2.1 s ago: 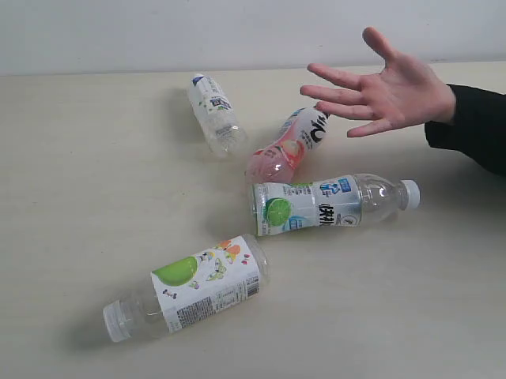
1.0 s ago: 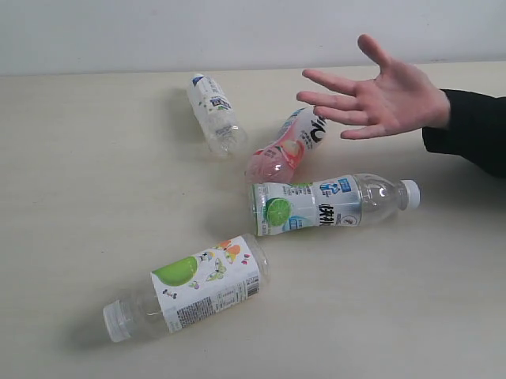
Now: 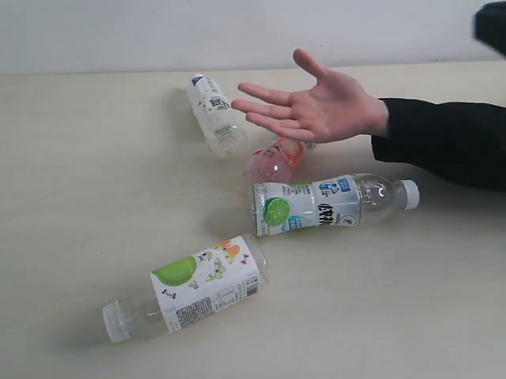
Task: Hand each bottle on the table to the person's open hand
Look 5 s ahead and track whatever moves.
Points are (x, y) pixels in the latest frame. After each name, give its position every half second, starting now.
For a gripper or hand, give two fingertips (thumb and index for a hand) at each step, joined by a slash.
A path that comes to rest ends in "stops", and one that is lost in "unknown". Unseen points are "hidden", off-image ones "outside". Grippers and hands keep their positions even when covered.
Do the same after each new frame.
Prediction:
clear bottle with fruit and butterfly label: (188, 288) (188, 288) (188, 288) (188, 288) (188, 288) (188, 288) (188, 288) (182, 288) (153, 255) (208, 169) (328, 62)
person's hand: (297, 51)/(239, 86) (296, 55)/(240, 88) (295, 58)/(241, 91) (298, 55)/(244, 89) (300, 56)/(247, 88) (304, 51)/(252, 77) (303, 51)/(252, 75) (302, 51)/(252, 76) outside outside (303, 55)/(252, 81)
robot's right gripper: (468, 28)/(468, 27) (314, 137)/(314, 137) (433, 108)/(433, 108) (321, 246)/(320, 233) (220, 275)/(215, 206) (215, 307)/(202, 233) (217, 320)/(203, 249) (210, 316)/(202, 259) (170, 272)/(176, 212) (193, 192)/(221, 145) (311, 81)/(357, 55)

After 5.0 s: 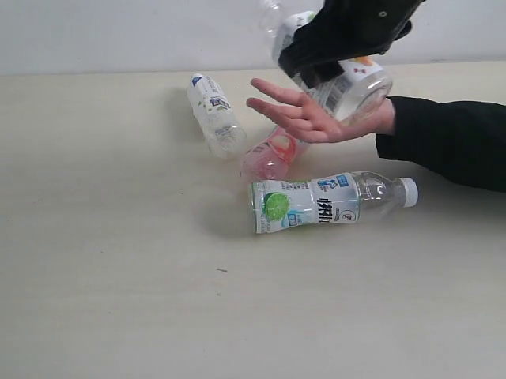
clear bottle with fruit and butterfly label: (328, 62) (360, 73) (335, 111) (331, 114) (325, 117) (331, 96) (394, 52) (500, 20) hidden hidden hidden
person's hand: (303, 55)/(252, 81) (307, 59)/(259, 81) (310, 73)/(256, 93) (319, 78)/(262, 87) (332, 85)/(266, 84) (332, 57)/(274, 66) (333, 16)/(285, 39) outside outside outside outside
robot's right gripper: (311, 81)/(357, 55) (332, 85)/(383, 77) (315, 118)/(361, 111) (308, 118)/(364, 110) (300, 115)/(368, 105) (380, 32)/(413, 25) outside outside stops

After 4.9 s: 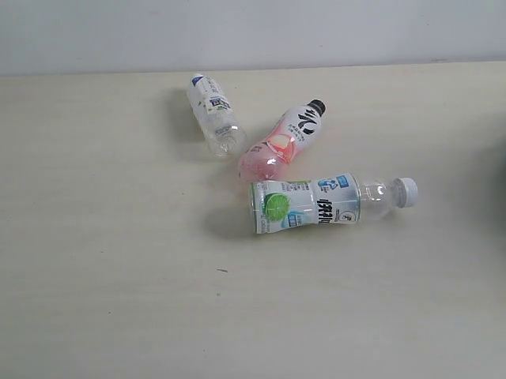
person's hand: outside outside (451, 0)/(413, 6) (326, 9)/(271, 43) (319, 19)/(266, 49) (312, 28)/(261, 56) (305, 38)/(256, 62) (309, 33)/(260, 55) stops
robot's right gripper: outside outside outside outside outside (365, 150)/(368, 145) (337, 203)/(335, 167) (304, 237)/(296, 182) (301, 232)/(292, 172) (307, 239)/(297, 181) (298, 236)/(290, 184)

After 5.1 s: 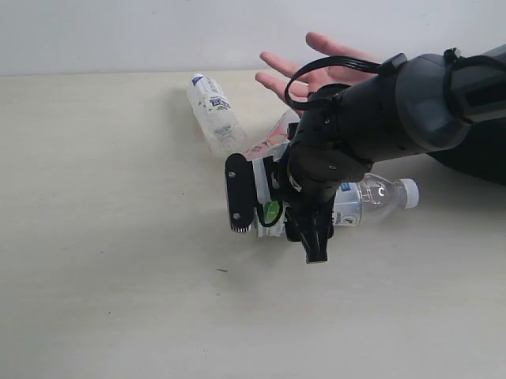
clear bottle with lime label: (334, 205) (338, 200) (344, 162) (351, 92) (340, 91) (333, 96) (327, 105) (323, 96) (383, 49) (481, 2) hidden
person's hand: (309, 36)/(261, 55) (310, 35)/(262, 55) (311, 38)/(262, 59) (315, 46)/(261, 68) (330, 58)/(263, 72) (335, 68)/(266, 76) (332, 75)/(268, 79) (325, 57)/(267, 79) (376, 18)/(327, 47) (466, 0)/(417, 0) outside
robot's right gripper: (297, 233)/(291, 186) (296, 230)/(294, 186) (293, 200)/(306, 153) (317, 59)/(363, 30) (307, 57)/(351, 46) (291, 83)/(330, 72) (285, 86)/(335, 73) (283, 63)/(336, 49) (455, 13)/(455, 13) outside outside

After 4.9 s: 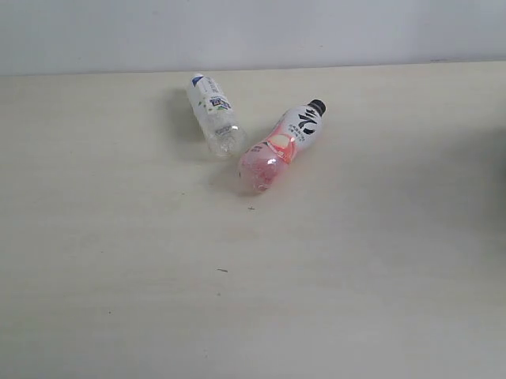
person's hand: outside outside outside outside outside outside (322, 50)/(261, 81) (321, 54)/(265, 79) (320, 56)/(266, 79) (321, 55)/(266, 78) (330, 40)/(276, 57)
robot's left gripper: outside outside outside outside outside outside outside outside outside (160, 67)/(187, 82) (240, 104)/(280, 134)

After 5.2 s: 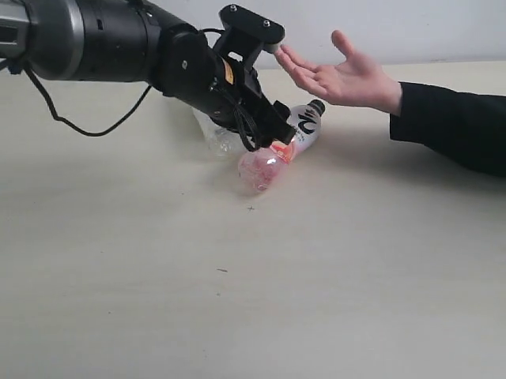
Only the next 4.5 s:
pink bottle with black cap: (281, 146) (281, 146) (280, 147) (279, 147) (269, 150) (245, 149) (238, 136) (309, 97) (328, 81) (339, 68)
person's hand: (335, 32)/(281, 46) (324, 41)/(279, 54) (325, 41)/(280, 52) (325, 41)/(282, 50) (327, 39)/(284, 45) (327, 42)/(284, 48) (322, 54)/(278, 68) (325, 62)/(280, 79) (327, 66)/(282, 83) (330, 69)/(285, 86)
robot's left gripper: (256, 115)/(296, 143) (270, 124)/(309, 149) (277, 144)/(315, 170) (278, 152)/(308, 172) (266, 141)/(298, 162) (233, 154)/(272, 169) (211, 156)/(254, 164) (294, 123)/(344, 120) (355, 90)/(412, 99) (322, 69)/(381, 67)

